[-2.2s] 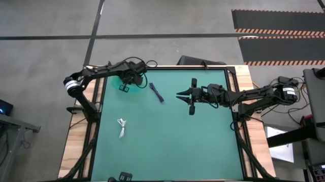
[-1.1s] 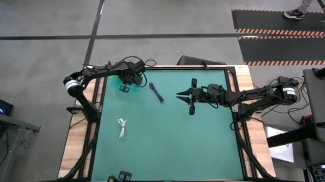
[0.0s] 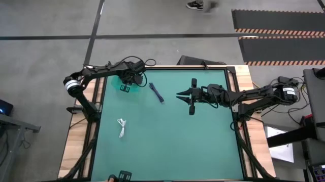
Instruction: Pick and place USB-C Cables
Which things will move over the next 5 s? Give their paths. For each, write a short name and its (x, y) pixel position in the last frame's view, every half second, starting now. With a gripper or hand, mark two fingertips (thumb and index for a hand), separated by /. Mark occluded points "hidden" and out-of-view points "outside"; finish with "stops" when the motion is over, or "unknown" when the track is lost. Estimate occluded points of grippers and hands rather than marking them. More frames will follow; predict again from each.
robot's left gripper: (130, 78)/(130, 80) (132, 76)/(132, 80) (141, 84)/(142, 88) (143, 101)/(145, 105) (141, 115)/(142, 119) (138, 117)/(140, 122) (133, 112)/(135, 116) (131, 107)/(133, 112) (131, 107)/(133, 111) (131, 106)/(133, 111) (133, 105)/(136, 109)
robot's right gripper: (177, 96)/(177, 94) (177, 96)/(177, 94) (177, 95)/(177, 94) (177, 96)/(177, 95) (175, 96)/(175, 94) (162, 95)/(163, 94) (156, 91)/(157, 90) (158, 92)/(159, 90) (157, 96)/(160, 91) (158, 96)/(161, 92) (160, 95)/(161, 95)

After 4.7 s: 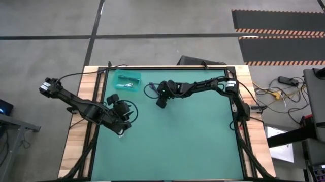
dark purple bundled cable: (156, 93) (157, 93) (157, 94) (161, 92) (166, 96) (167, 98) (167, 99) (167, 100) (166, 102) (166, 102) (160, 100)
robot's left gripper: (131, 106)/(133, 111) (137, 105)/(139, 109) (148, 109)/(149, 114) (149, 107)/(151, 112) (151, 104)/(152, 110) (156, 102)/(159, 110) (159, 99)/(162, 107) (165, 96)/(168, 103) (167, 98)/(168, 101) (168, 99)/(168, 100) (164, 98)/(164, 99)
robot's right gripper: (159, 96)/(161, 93) (160, 95)/(161, 95) (162, 95)/(162, 94) (163, 94)/(163, 94) (169, 99)/(169, 99) (169, 101)/(169, 101) (169, 101)/(169, 101) (168, 103)/(168, 103) (168, 103)/(168, 103) (168, 104)/(168, 102) (169, 104)/(169, 98)

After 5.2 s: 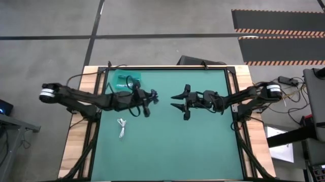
dark purple bundled cable: (154, 98) (146, 84) (137, 75) (129, 73) (127, 73) (126, 74) (127, 76) (126, 76) (126, 76) (128, 76) hidden
operator's hand: outside outside outside (105, 181)/(104, 176) (105, 181)/(106, 175) (106, 180)/(108, 173) (105, 179)/(109, 172) (105, 179)/(110, 171) (105, 179)/(110, 167) (107, 180)/(109, 168) outside
robot's left gripper: (157, 94)/(157, 95) (148, 84)/(148, 85) (135, 72)/(135, 73) (128, 69)/(128, 70) (127, 72)/(127, 73) (128, 75)/(128, 76) (128, 77)/(128, 78) (128, 77)/(128, 78) (129, 76)/(129, 77) (128, 73)/(128, 75) (133, 69)/(133, 72)
robot's right gripper: (171, 103)/(171, 98) (176, 101)/(176, 97) stops

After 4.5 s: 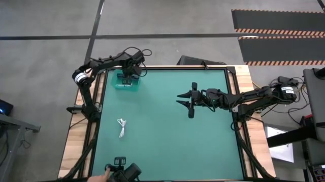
robot's left gripper: (128, 73)/(128, 75) (133, 69)/(133, 72) (139, 83)/(140, 86) (138, 115)/(140, 117) (126, 126)/(128, 128) (124, 127)/(125, 128) (123, 127)/(127, 129) (122, 127)/(126, 130) (123, 128)/(126, 130) (124, 128)/(125, 129) (127, 128)/(128, 128)

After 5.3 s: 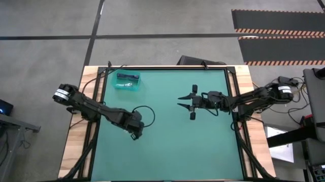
white bundled cable: (127, 125) (134, 118) (145, 111) (158, 104) hidden hidden hidden hidden (126, 75) stops
operator's hand: outside outside outside outside outside (106, 181)/(104, 177) (102, 181)/(101, 178) (96, 181)/(97, 178) (92, 181)/(94, 177) (92, 179)/(95, 172) (93, 177)/(97, 169)
robot's left gripper: (134, 126)/(134, 127) (141, 122)/(141, 122) (142, 112)/(142, 113) (154, 106)/(154, 107) (154, 86)/(154, 87) (134, 62)/(133, 63) (125, 65)/(125, 66) (125, 77)/(125, 78) stops
robot's right gripper: (177, 103)/(177, 99) (185, 103)/(185, 100) (191, 102)/(192, 99) stops

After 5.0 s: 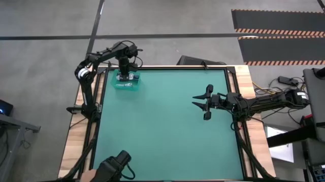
robot's left gripper: (126, 79)/(125, 79) (126, 79)/(126, 80) (126, 80)/(126, 80) (126, 81)/(125, 82) (126, 78)/(126, 80) (134, 74)/(134, 76) (141, 87)/(141, 90) (137, 101)/(137, 104) (136, 107)/(136, 109) (132, 110)/(132, 113) (126, 111)/(126, 111)
robot's right gripper: (192, 101)/(193, 98) (192, 101)/(193, 98) (192, 102)/(193, 98) (192, 102)/(193, 98) (192, 102)/(193, 98) (192, 102)/(193, 98) (192, 101)/(193, 98) (195, 99)/(195, 96) (198, 98)/(199, 94) (201, 96)/(202, 92) (203, 95)/(204, 92)

